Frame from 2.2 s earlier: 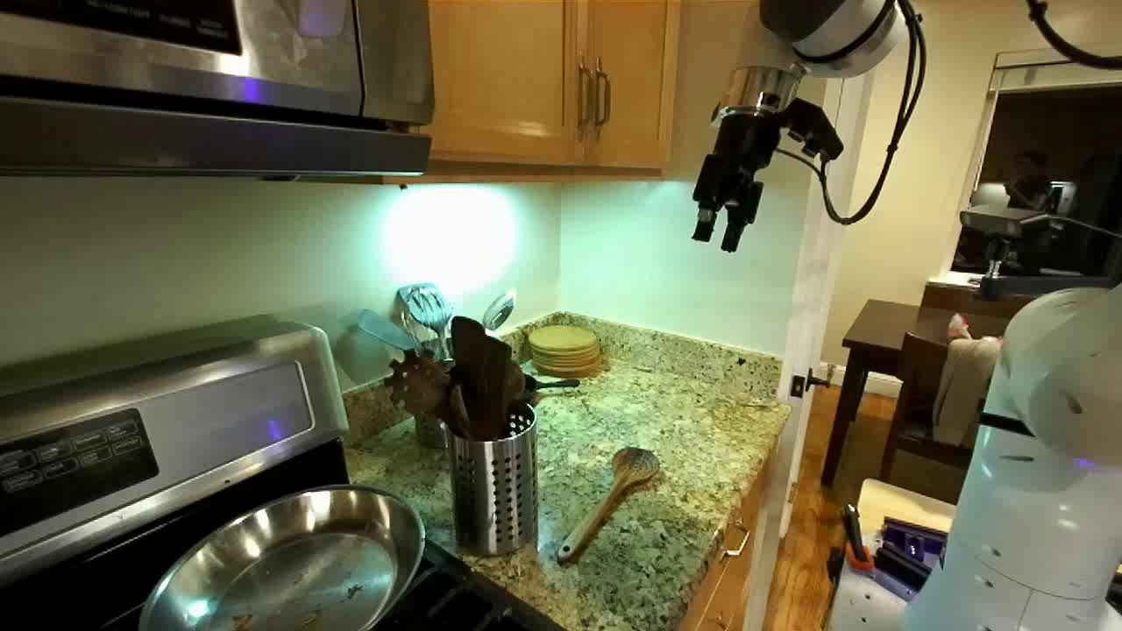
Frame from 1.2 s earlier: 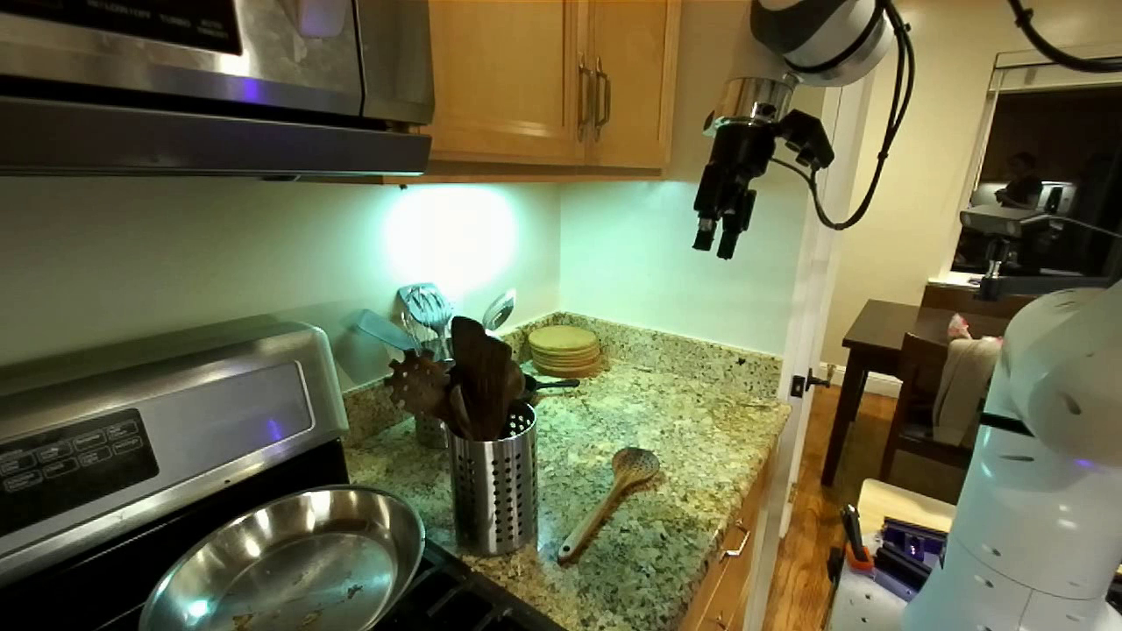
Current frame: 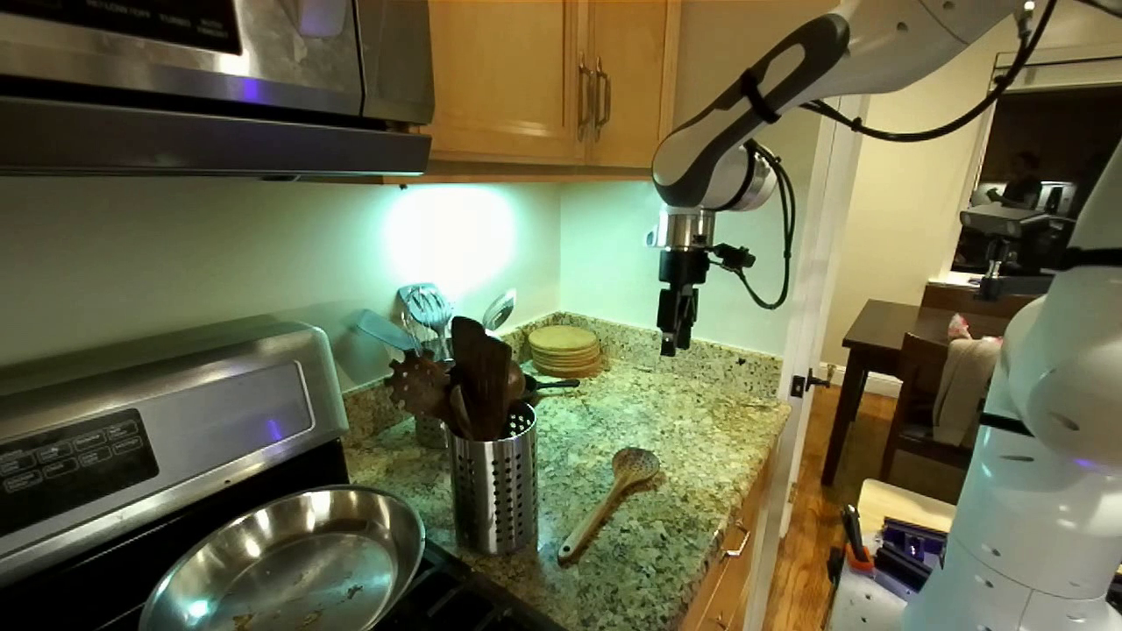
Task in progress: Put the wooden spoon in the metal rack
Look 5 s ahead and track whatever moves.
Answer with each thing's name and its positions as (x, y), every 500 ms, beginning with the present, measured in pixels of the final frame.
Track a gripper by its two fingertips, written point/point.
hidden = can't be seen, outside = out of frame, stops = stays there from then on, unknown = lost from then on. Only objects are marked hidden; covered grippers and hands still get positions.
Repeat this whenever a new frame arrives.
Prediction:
gripper: (683, 346)/(670, 354) (682, 348)/(670, 356) (668, 378)/(662, 391) (662, 415)/(656, 424) (661, 422)/(656, 431) (654, 440)/(651, 452) (649, 449)/(647, 462) (642, 456)/(641, 465) (637, 462)/(636, 467) (642, 458)/(642, 459) (642, 443)/(642, 445)

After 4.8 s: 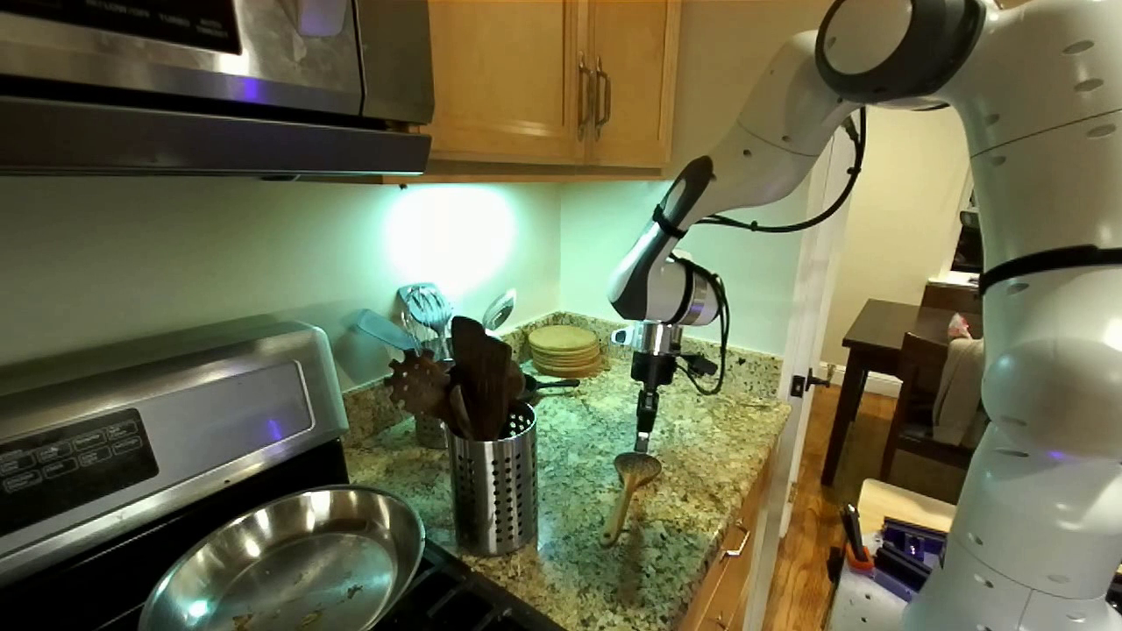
perforated wooden spoon: (628, 489) (626, 502) (626, 505) (626, 505) (626, 505) (626, 508) (627, 512) (627, 511) (624, 489) (623, 458) (622, 421)
gripper: (643, 449)/(643, 450) (643, 442)/(643, 444) (646, 447)/(647, 454) (646, 449)/(648, 457) (641, 453)/(644, 459) (642, 461)/(644, 465) (643, 468)/(644, 469) (646, 466)/(646, 467) (642, 447)/(642, 447) (643, 410)/(643, 411) (644, 368)/(644, 369)

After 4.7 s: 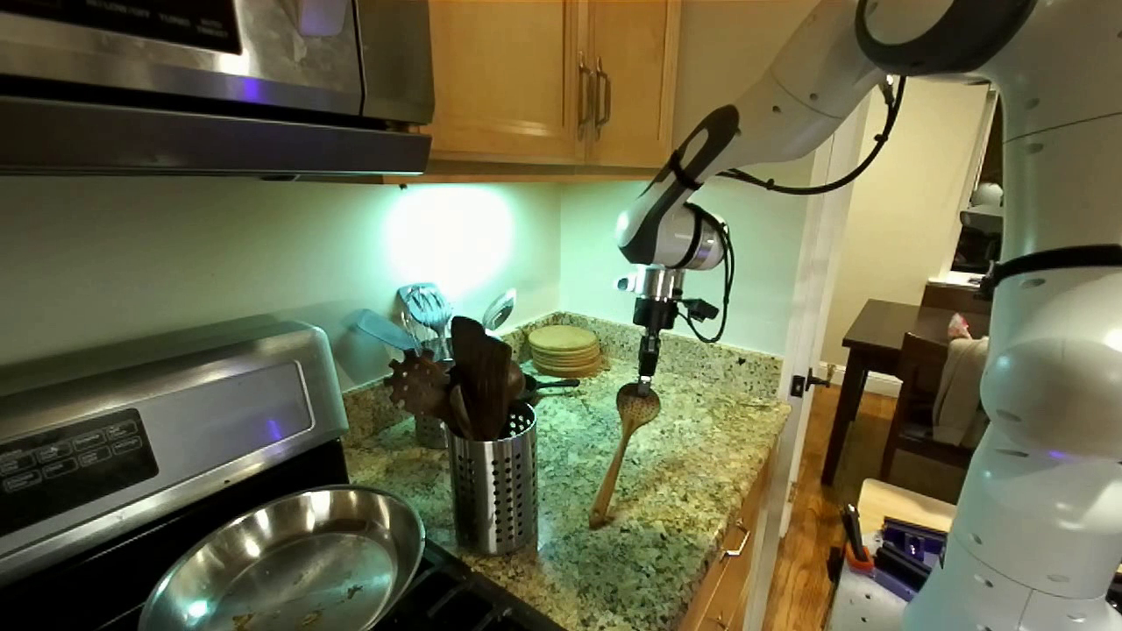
perforated wooden spoon: (624, 440) (620, 404) (617, 373) (620, 373) (622, 372) (626, 367) (628, 335) (617, 290) (605, 261) (594, 248) (585, 237)
gripper: (644, 392)/(645, 394) (644, 348)/(644, 350) (650, 327)/(650, 329) (652, 324)/(651, 327) (652, 325)/(652, 327) (654, 323)/(653, 325) (658, 290)/(658, 293) (644, 241)/(644, 245) (625, 199)/(625, 203) (610, 177)/(610, 181) (618, 180)/(618, 184)

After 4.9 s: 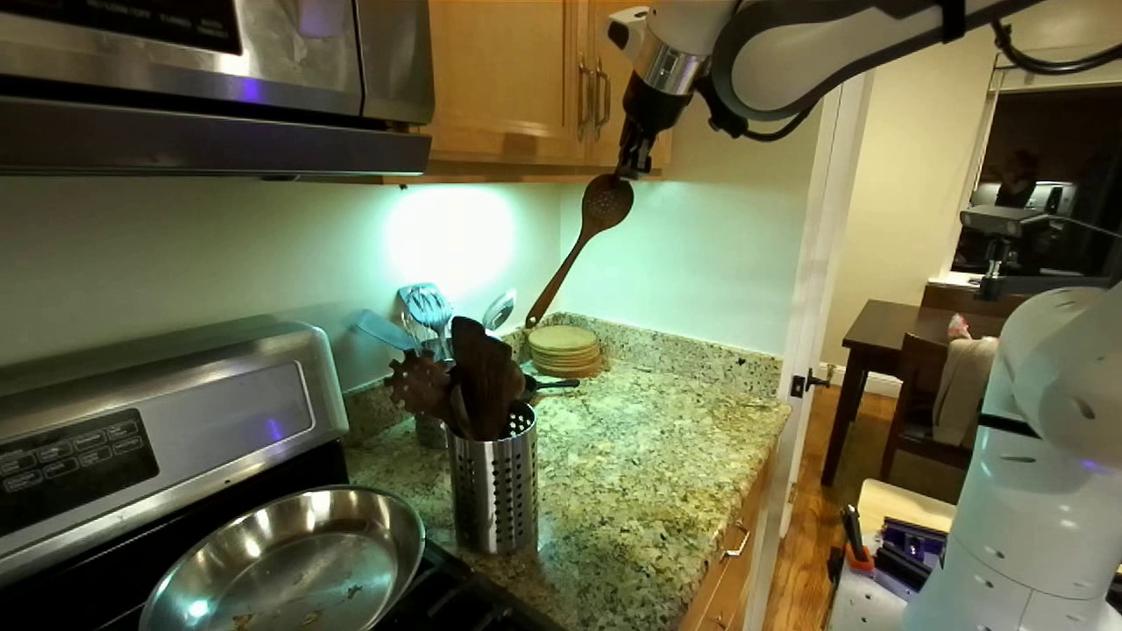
perforated wooden spoon: (586, 237) (583, 237) (580, 238) (577, 240) (573, 244) (557, 280) (538, 313) (519, 346) (502, 380) (497, 412) (495, 435)
gripper: (618, 180)/(618, 184) (618, 181)/(618, 184) (613, 181)/(613, 185) (612, 167)/(613, 171) (600, 164)/(601, 168) (579, 196)/(582, 200) (562, 226)/(565, 230) (544, 245)/(547, 249) (519, 276)/(521, 280) (510, 310)/(513, 314) (503, 337)/(506, 341)

